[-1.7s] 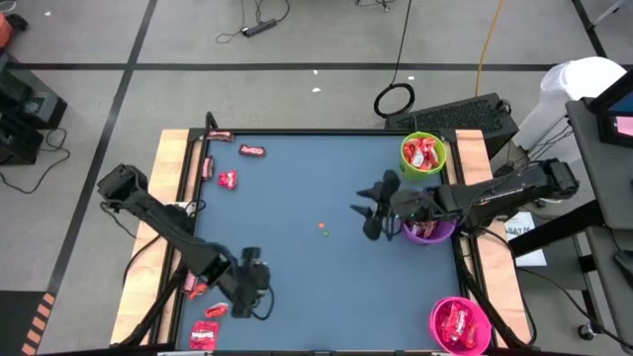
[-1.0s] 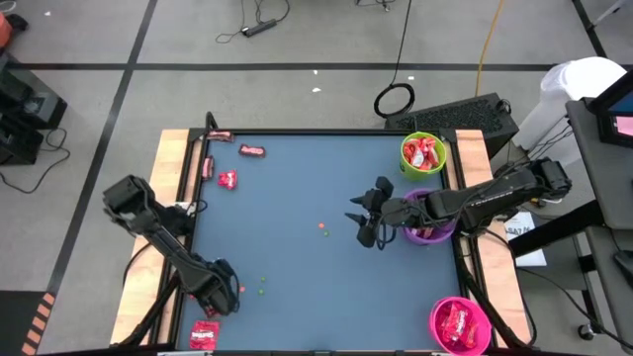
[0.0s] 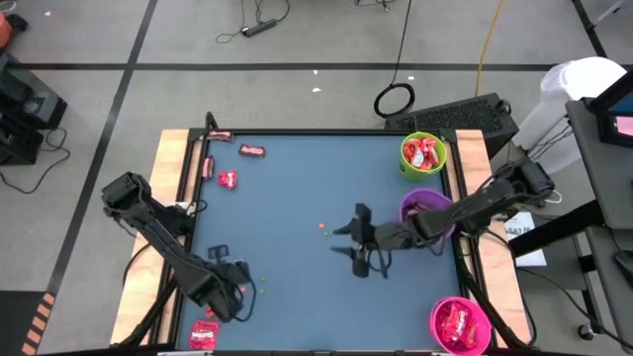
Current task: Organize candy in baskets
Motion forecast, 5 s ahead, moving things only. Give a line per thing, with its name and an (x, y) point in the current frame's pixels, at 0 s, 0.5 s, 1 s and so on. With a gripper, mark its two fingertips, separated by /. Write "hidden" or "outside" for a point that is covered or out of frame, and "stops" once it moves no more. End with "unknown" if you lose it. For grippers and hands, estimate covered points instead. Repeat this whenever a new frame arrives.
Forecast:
small red wrapped candy: (240, 288) (262, 284) (284, 280) (303, 272) (318, 257) (332, 241) (362, 209) (394, 175) hidden hidden hidden
robot's left gripper: (231, 277)/(232, 281) (283, 286)/(283, 291) (300, 277)/(300, 282) (301, 276)/(301, 281) (301, 278)/(300, 289) (299, 269)/(299, 284) (303, 254)/(306, 269) stops
robot's right gripper: (331, 246)/(333, 233) (314, 281)/(311, 259) (301, 291)/(298, 269) (299, 284)/(298, 275) (299, 281)/(299, 278) (313, 263)/(313, 259) (357, 212)/(358, 209) (406, 162)/(408, 160) (425, 152)/(427, 150) (422, 154)/(429, 151) (406, 158)/(417, 151)

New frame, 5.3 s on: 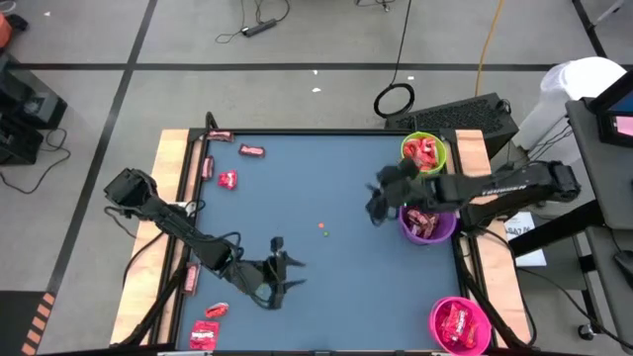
red and white wrapped candy: (217, 310) hidden hidden hidden hidden (300, 293) (319, 285) (324, 281) (325, 280) (346, 246) (393, 171)
robot's left gripper: (306, 267)/(306, 281) (247, 295)/(247, 308) (212, 303)/(215, 315) (212, 309)/(214, 319) (244, 305)/(244, 309) (303, 287)/(303, 291) (324, 279)/(325, 284) (325, 278)/(325, 282) (323, 278)/(323, 291) (316, 276)/(316, 292) (316, 269)/(316, 284)
robot's right gripper: (369, 183)/(377, 173) (347, 233)/(351, 221) (339, 261)/(342, 248) (340, 269)/(342, 255) (338, 270)/(340, 256) (332, 291)/(331, 275) (324, 292)/(323, 277) (319, 286)/(319, 276) (319, 284)/(319, 281) (338, 256)/(338, 253) (385, 167)/(387, 165)

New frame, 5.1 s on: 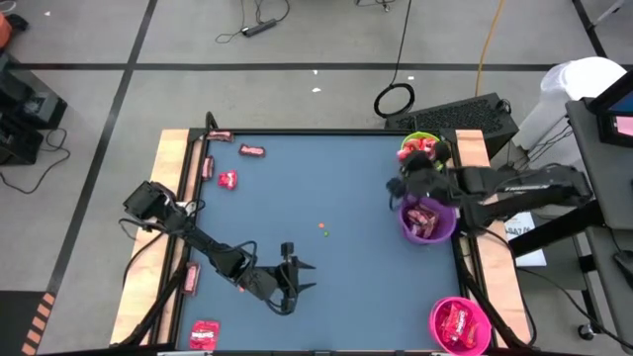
red and white wrapped candy: (403, 155) hidden hidden hidden hidden (415, 152) stops
red Skittles packet: (228, 179) (228, 179) (228, 179) (228, 179) (228, 179) (228, 179) (228, 179) (228, 179) (228, 179) hidden (324, 233)
robot's left gripper: (316, 269)/(316, 284) (316, 269)/(316, 284) (316, 269)/(316, 284) (316, 269)/(316, 284) (316, 270)/(316, 285) (290, 227)/(294, 241) (249, 191)/(258, 200) (224, 173)/(235, 178) (223, 183)/(232, 188) (242, 187)/(242, 187) (304, 222)/(304, 223)
robot's right gripper: (397, 157)/(400, 155) (423, 145)/(425, 144) (424, 151)/(426, 150) (420, 156)/(428, 151) (409, 155)/(418, 149) (377, 187)/(383, 178) (360, 206)/(363, 195) (355, 216)/(357, 204) (348, 225)/(350, 214) (347, 229)/(348, 218) (340, 233)/(342, 218)

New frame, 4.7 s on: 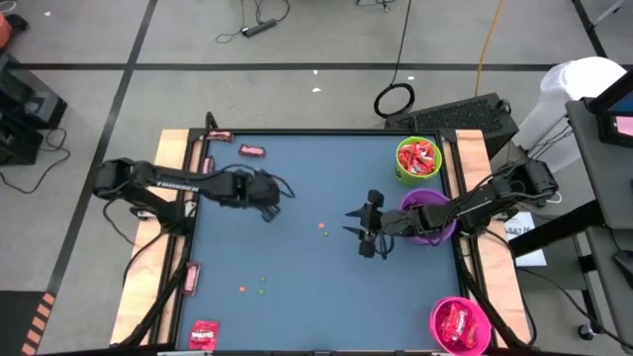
red Skittles packet: hidden (324, 233) (337, 244) (340, 248) (351, 254) (393, 276) (443, 308) (457, 317) (454, 321) stops
robot's left gripper: (264, 194)/(264, 194) (318, 241)/(318, 242) (330, 247)/(330, 248) (332, 243)/(332, 244) (332, 246)/(331, 255) (328, 248)/(328, 259) (329, 247)/(329, 258) (329, 242)/(330, 254) (325, 229)/(328, 241) (284, 189)/(290, 198) (254, 162)/(259, 170)
robot's right gripper: (343, 227)/(346, 216) (337, 239)/(337, 220) (340, 253)/(336, 236) (339, 246)/(339, 245) (348, 255)/(347, 254) (394, 278)/(394, 277) (444, 306)/(444, 306) (463, 320)/(465, 316) (415, 279)/(415, 264) (393, 246)/(397, 232) (390, 243)/(394, 230)

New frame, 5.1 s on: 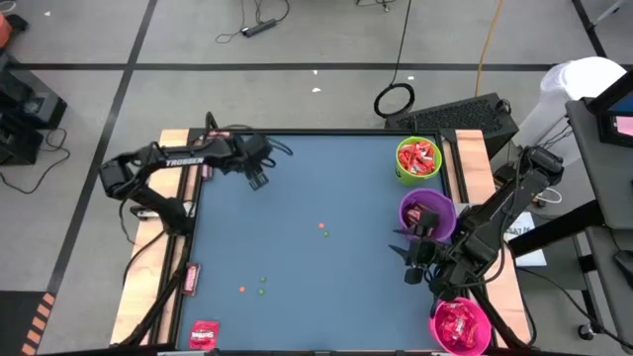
brown wrapped chocolate bar: hidden (252, 150) (254, 150) (262, 150) (295, 181) (331, 217) (343, 235) (343, 236) (348, 234) (381, 219) (423, 205)
robot's left gripper: (251, 159)/(256, 167) (246, 145)/(251, 153) (246, 150)/(250, 158) (255, 154)/(255, 155) (294, 168)/(295, 169) (336, 221)/(336, 223) (347, 235)/(347, 237) (348, 236)/(348, 238) (347, 233)/(346, 241) (335, 236)/(335, 248) (336, 234)/(336, 246)
robot's right gripper: (390, 244)/(394, 231) (390, 245)/(393, 232) (390, 245)/(393, 232) (390, 245)/(393, 232) (387, 243)/(391, 230) (373, 241)/(378, 223) (350, 243)/(354, 225) (342, 238)/(343, 229) (344, 236)/(344, 231) (375, 224)/(376, 220) (426, 206)/(427, 202)

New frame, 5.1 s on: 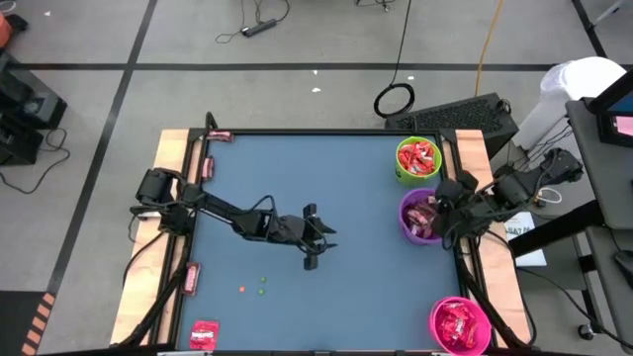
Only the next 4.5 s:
brown wrapped chocolate bar: (431, 203) (422, 214) (424, 210) stops
brown wrapped chocolate bar: (208, 167) (208, 167) hidden hidden (208, 167) (208, 167) hidden hidden (323, 213) (339, 242)
robot's left gripper: (336, 233)/(337, 245) (323, 212)/(326, 224) (254, 175)/(263, 183) (215, 170)/(225, 175) (203, 167)/(212, 172) (207, 171)/(210, 172) (219, 172)/(220, 172) (267, 183)/(268, 184) (320, 217)/(320, 219) (335, 245)/(335, 247)
robot's right gripper: (430, 205)/(432, 201) (408, 221)/(412, 206) (382, 235)/(383, 217) (380, 238)/(380, 221) (380, 238)/(380, 221) (380, 238)/(380, 220) (380, 238)/(381, 220) (378, 233)/(381, 216) (362, 243)/(364, 225) (349, 253)/(348, 234)

